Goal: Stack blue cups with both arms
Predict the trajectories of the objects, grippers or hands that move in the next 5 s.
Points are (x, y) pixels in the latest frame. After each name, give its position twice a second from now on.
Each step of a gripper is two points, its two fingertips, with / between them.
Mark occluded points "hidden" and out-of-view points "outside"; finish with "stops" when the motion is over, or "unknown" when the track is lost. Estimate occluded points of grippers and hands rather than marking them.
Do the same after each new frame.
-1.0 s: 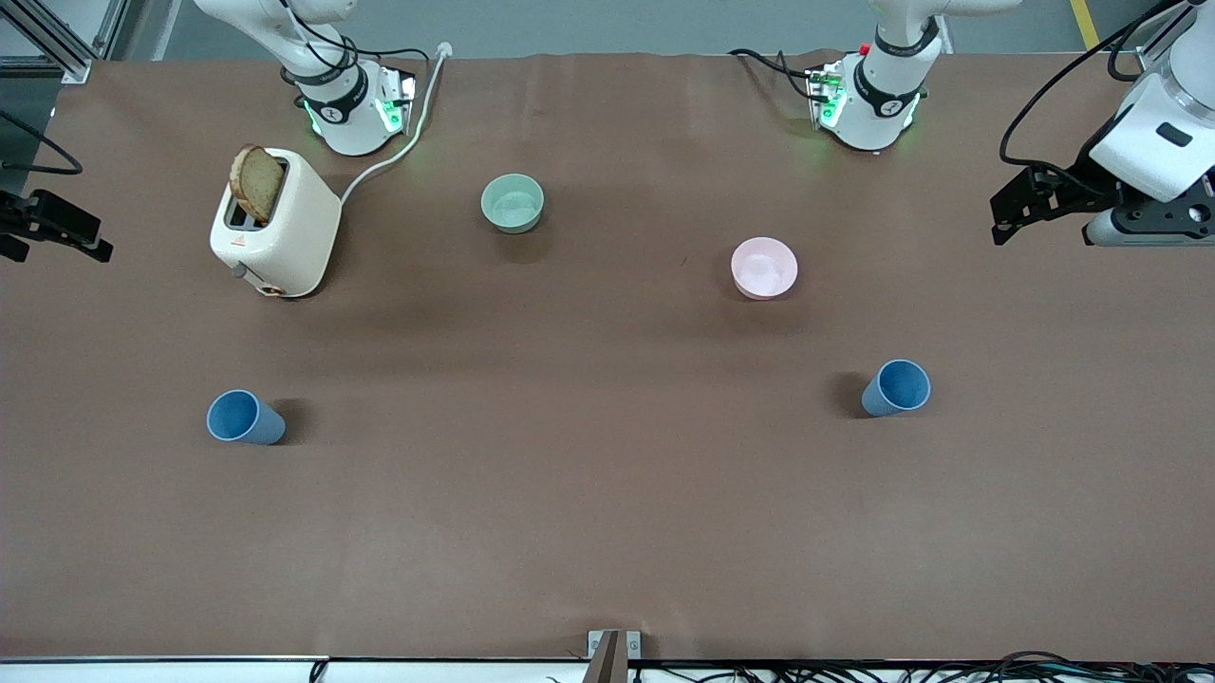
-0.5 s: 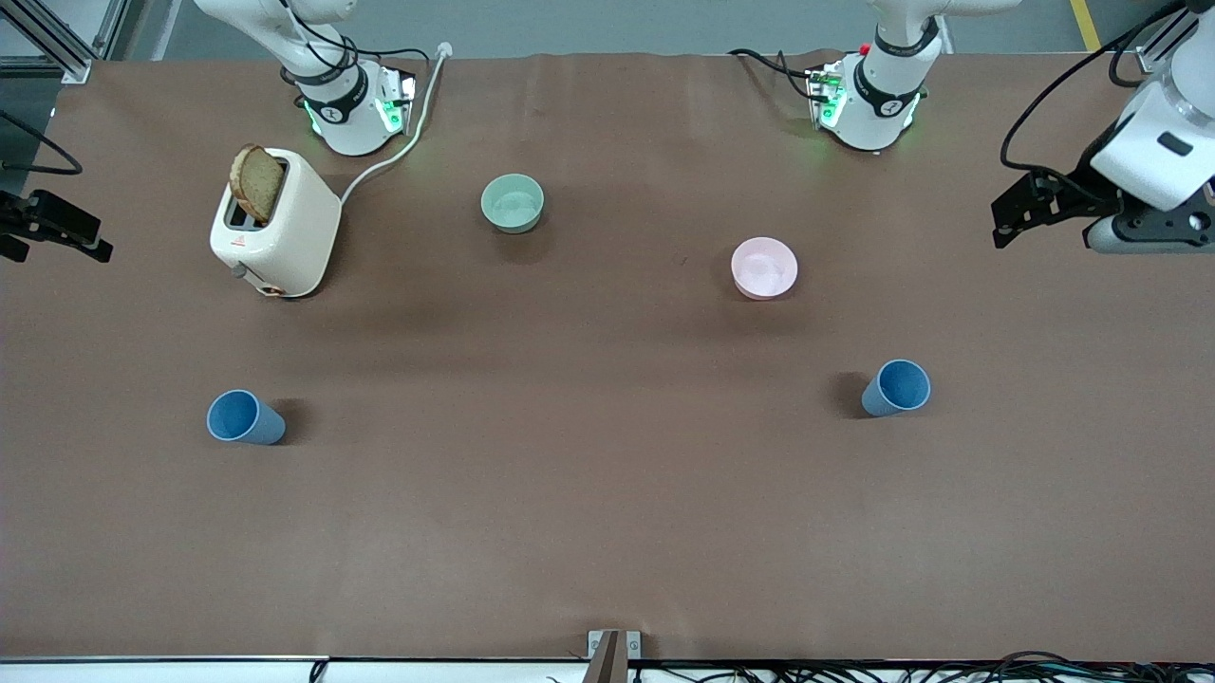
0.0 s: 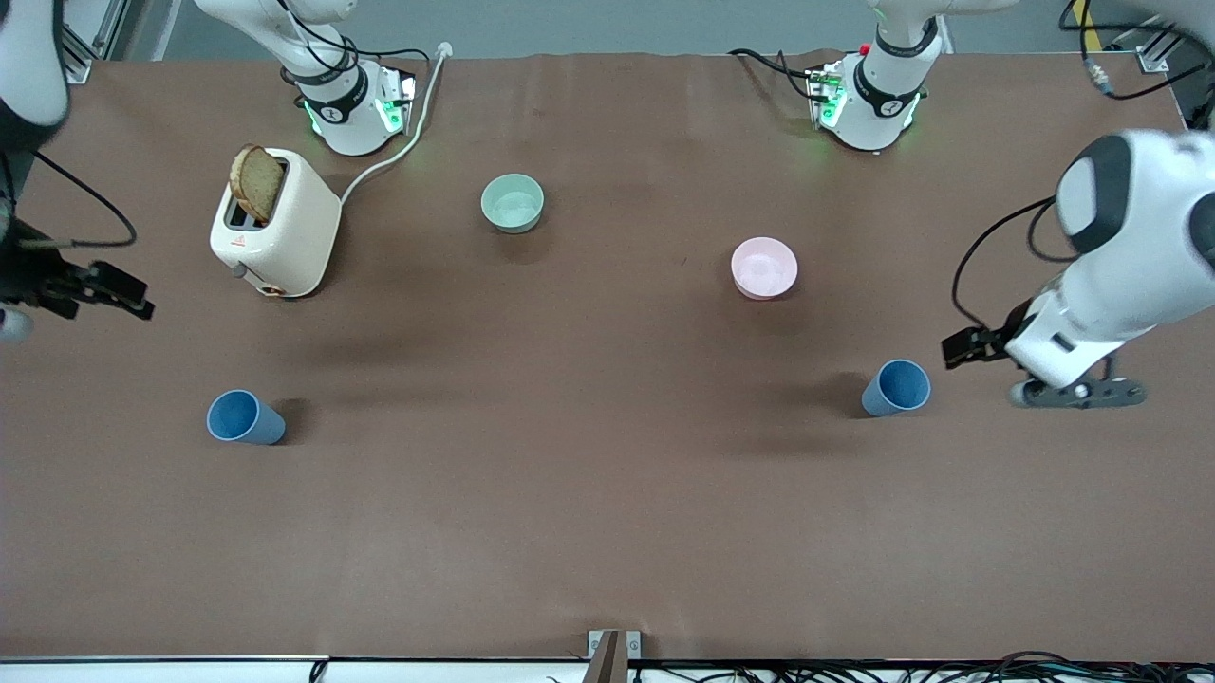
blue cup: (245, 417) (245, 417) (245, 417) (245, 417) (232, 401) (172, 340) (131, 284) (136, 274) (262, 285) (428, 298) (552, 309)
blue cup: (896, 389) (896, 389) (896, 389) (880, 390) (781, 382) (644, 344) (623, 340) stops
robot's left gripper: (947, 365)/(1012, 364) (913, 392)/(964, 390) (899, 390)/(935, 389) (905, 393)/(907, 393) (807, 388)/(809, 387) (649, 338)/(651, 338) (632, 343)/(645, 340) (702, 391)/(760, 375) (902, 333)/(981, 326) (1000, 260)/(1083, 262) (1002, 239)/(1085, 243)
robot's right gripper: (78, 313)/(148, 314) (148, 374)/(206, 377) (186, 406)/(236, 410) (217, 415)/(234, 417) (213, 410)/(216, 410) (141, 338)/(144, 339) (102, 284)/(106, 284) (76, 271)/(79, 272) (224, 282)/(228, 282) (399, 299)/(402, 299) (541, 307)/(544, 307)

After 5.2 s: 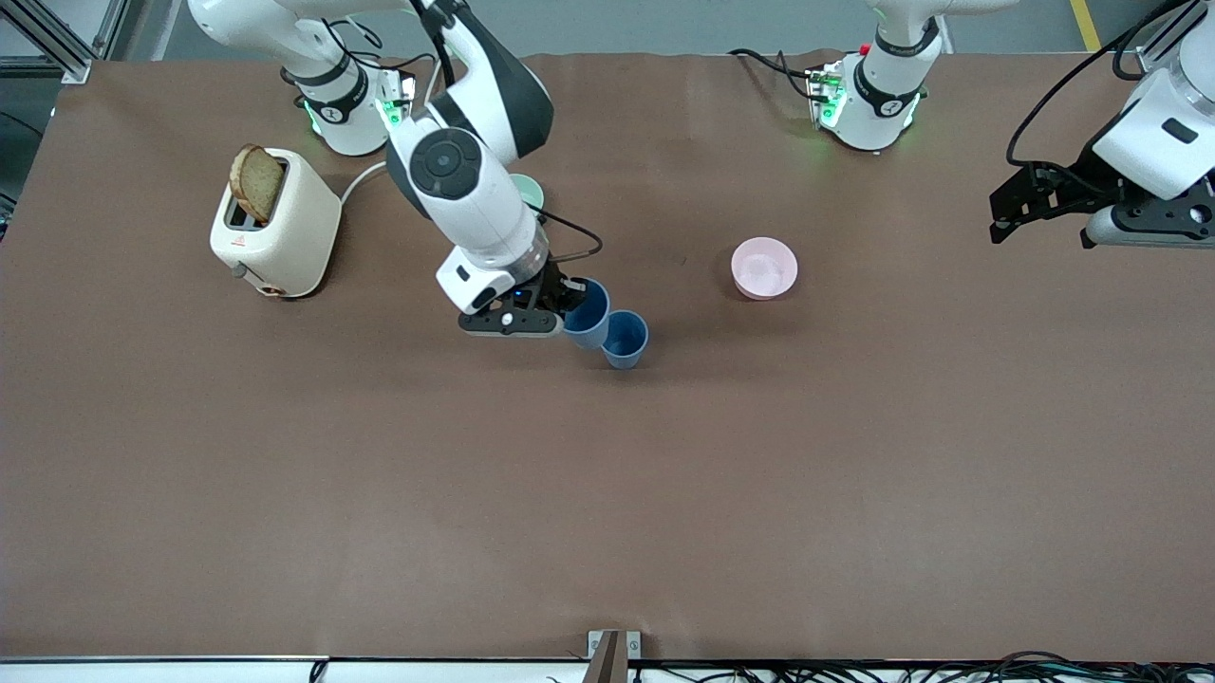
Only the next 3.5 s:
blue cup: (587, 313) (609, 317) (620, 322) (622, 328) stops
robot's right gripper: (559, 313)/(562, 313) (582, 316)/(585, 316) (591, 322)/(596, 322) (583, 322)/(606, 322) (468, 335)/(527, 343) (288, 334)/(348, 351) (127, 318)/(191, 331) outside/(70, 268)

